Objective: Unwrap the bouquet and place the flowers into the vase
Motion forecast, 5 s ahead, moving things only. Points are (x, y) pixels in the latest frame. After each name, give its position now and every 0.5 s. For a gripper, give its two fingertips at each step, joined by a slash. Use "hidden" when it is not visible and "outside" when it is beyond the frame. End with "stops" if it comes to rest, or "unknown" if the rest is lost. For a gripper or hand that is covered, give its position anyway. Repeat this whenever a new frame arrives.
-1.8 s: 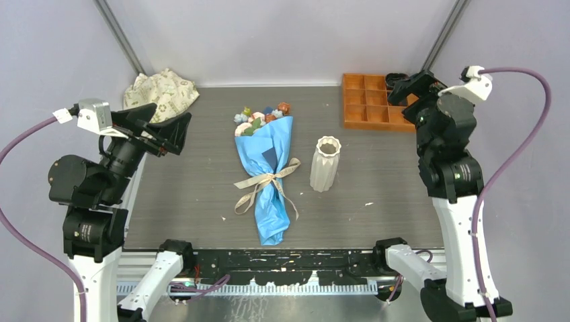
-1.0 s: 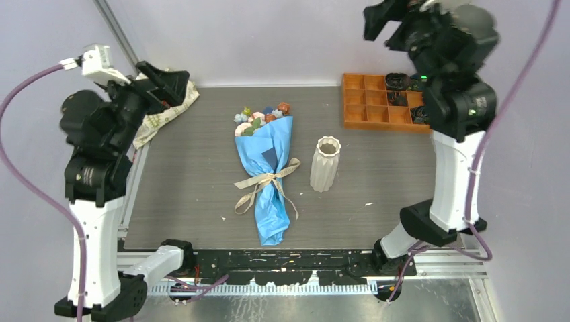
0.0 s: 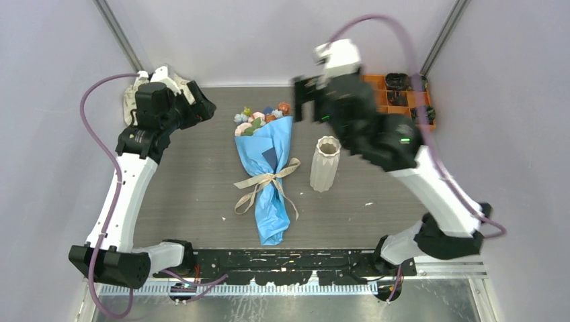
blue wrapping paper: (266, 174) (266, 174) (266, 174) (266, 174) (270, 175) (274, 175) (282, 180) (291, 188) stops
bunch of artificial flowers: (263, 142) (263, 142) (263, 142) (263, 142) (265, 143) (266, 145) (269, 148) (273, 153) stops
beige ribbon: (265, 184) (265, 184) (265, 184) (265, 184) (267, 186) (269, 187) (275, 193) (285, 202) stops
robot's left gripper: (191, 114)/(214, 105) (191, 145)/(211, 137) (202, 168)/(219, 160) (208, 166)/(225, 158) (221, 166)/(236, 160) (238, 172)/(246, 169) (251, 177)/(262, 174) (276, 202)/(283, 202) (272, 200)/(279, 201) (269, 201)/(276, 202) (278, 203)/(283, 204)
robot's right gripper: (296, 97)/(333, 89) (262, 189)/(277, 177) (285, 197)/(294, 193) (283, 200)/(291, 197) (289, 199)/(293, 197) (293, 191)/(293, 191) (293, 172)/(293, 172) (294, 175)/(294, 175) stops

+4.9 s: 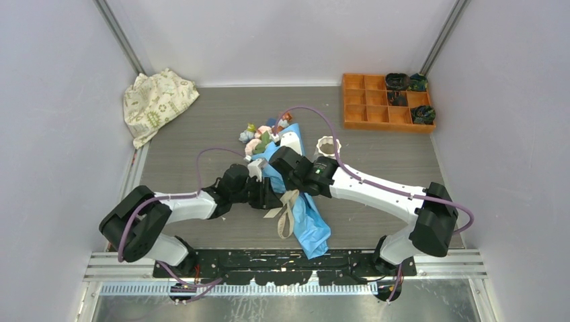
blue wrapping paper: (294, 190) (290, 189) (279, 186) (260, 181) stops
bunch of artificial flowers: (274, 155) (272, 154) (268, 151) (261, 148) stops
beige ribbon: (286, 206) (284, 202) (276, 194) (273, 178) (287, 173) (284, 173) (265, 176) (249, 177) (238, 177) (232, 176) (230, 174)
robot's left gripper: (277, 203)/(282, 204) (280, 208)/(281, 208) (250, 179)/(250, 179) (228, 179)/(229, 179) (232, 176)/(233, 176) (228, 152)/(228, 151) (164, 130)/(165, 129) (139, 159)/(143, 156) (126, 168)/(138, 159) (156, 176)/(166, 169) (187, 170)/(198, 166)
robot's right gripper: (291, 178)/(291, 178) (290, 177)/(290, 177) (292, 168)/(292, 168) (315, 158)/(315, 158) (372, 160)/(372, 160) (377, 171)/(377, 171) (358, 169)/(358, 169) (297, 140)/(297, 140) (235, 124)/(235, 124) (193, 104)/(203, 99) (231, 136)/(255, 123)

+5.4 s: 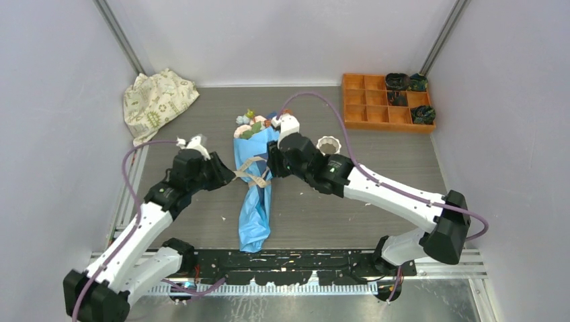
blue wrapping paper: (260, 181) (260, 181) (262, 181) (262, 177) (262, 173) stops
robot's left gripper: (227, 176)/(234, 174) (248, 186)/(254, 185) (250, 180)/(256, 180) (255, 177)/(261, 176) (255, 171)/(262, 171) (255, 170)/(262, 170) (256, 168)/(257, 168) (237, 175)/(239, 175) (237, 174)/(241, 174) (248, 181)/(251, 181) (253, 183)/(256, 183)
robot's right gripper: (268, 162)/(277, 159) (271, 186)/(280, 182) (270, 188)/(277, 185) (270, 176)/(278, 174) (269, 177)/(275, 175) (268, 179)/(275, 177) (269, 181)/(276, 179) (268, 180)/(275, 178) (262, 163)/(272, 160) (272, 166)/(282, 164) (265, 169)/(274, 167)

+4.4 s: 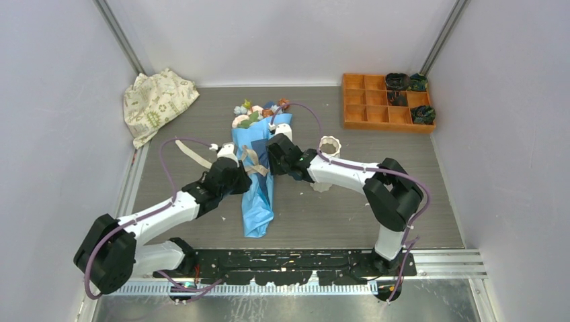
blue wrapping paper: (260, 170) (260, 170) (260, 169) (260, 168) (260, 166) (260, 167) (261, 168) (261, 168) (264, 168) (279, 165) (280, 165)
beige ribbon: (228, 165) (228, 165) (228, 165) (230, 165) (233, 164) (245, 163) (257, 161) (274, 155) (298, 146) (318, 153) (319, 168)
robot's left gripper: (246, 180)/(250, 180) (253, 183)/(256, 183) (253, 184)/(257, 183) (255, 184)/(258, 184) (258, 182)/(261, 182) (259, 181)/(261, 181) (256, 183)/(258, 182) (236, 167)/(240, 167) (236, 173)/(241, 172) (239, 174)/(243, 173) (244, 173)/(249, 172)
robot's right gripper: (273, 167)/(282, 164) (266, 168)/(275, 166) (266, 172)/(267, 172) (270, 169)/(270, 169) (282, 160)/(282, 160) (296, 130)/(296, 130) (310, 105)/(310, 105) (323, 86)/(323, 86) (376, 77)/(376, 77) (408, 95)/(415, 98) (376, 93)/(392, 100)

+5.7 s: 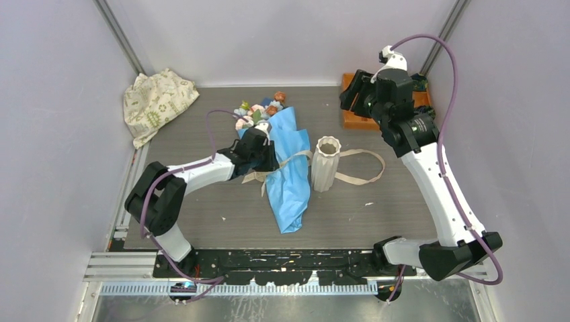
beige ribbon: (319, 168) (319, 168) (319, 168) (319, 168) (319, 168) (319, 167) (318, 164) (314, 163) (326, 160) (336, 160) (342, 164)
robot's left gripper: (273, 165)/(278, 165) (277, 161)/(277, 161) (232, 129)/(235, 128) (157, 142)/(163, 139) (168, 146)/(174, 143) (171, 147)/(176, 144) (171, 147)/(177, 145) (170, 149)/(176, 146) (197, 143)/(206, 142) (250, 136)/(267, 136) (278, 137)/(295, 138)
robot's right gripper: (341, 96)/(359, 100) (325, 107)/(342, 109) (296, 128)/(314, 125) (267, 158)/(281, 149) (276, 166)/(288, 156) (285, 171)/(289, 168) (281, 155)/(282, 155) (275, 150)/(275, 150) (326, 96)/(326, 96) (365, 104)/(383, 109) (359, 104)/(377, 111)

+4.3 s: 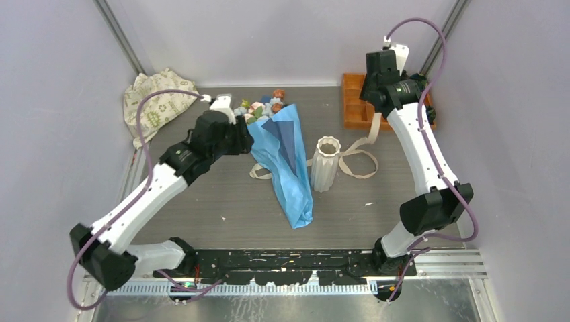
blue wrapping paper: (283, 162) (283, 162) (283, 162) (283, 162) (267, 173) (251, 184) (237, 193) (237, 193) (238, 193) (248, 192) (251, 190)
bunch of artificial flowers: (266, 133) (266, 133) (266, 133) (266, 133) (262, 137) (258, 142) (255, 145) stops
beige ribbon: (334, 158) (341, 163) (342, 164) (342, 164) (347, 163) (353, 162) (357, 161) stops
robot's left gripper: (238, 139)/(252, 139) (274, 133)/(292, 134) (276, 139)/(290, 140) (282, 143)/(286, 143) (248, 146)/(249, 146) (193, 183)/(197, 182) (176, 184)/(187, 180) (182, 174)/(191, 171) (200, 175)/(208, 173) (236, 175)/(241, 174) (257, 179)/(260, 179)
robot's right gripper: (370, 94)/(385, 98) (360, 106)/(378, 113) (353, 107)/(370, 114) (348, 109)/(364, 115) (323, 116)/(340, 118) (272, 127)/(289, 124) (246, 164)/(261, 158) (232, 183)/(244, 176) (250, 168)/(250, 168) (293, 147)/(293, 147) (310, 165)/(316, 163)

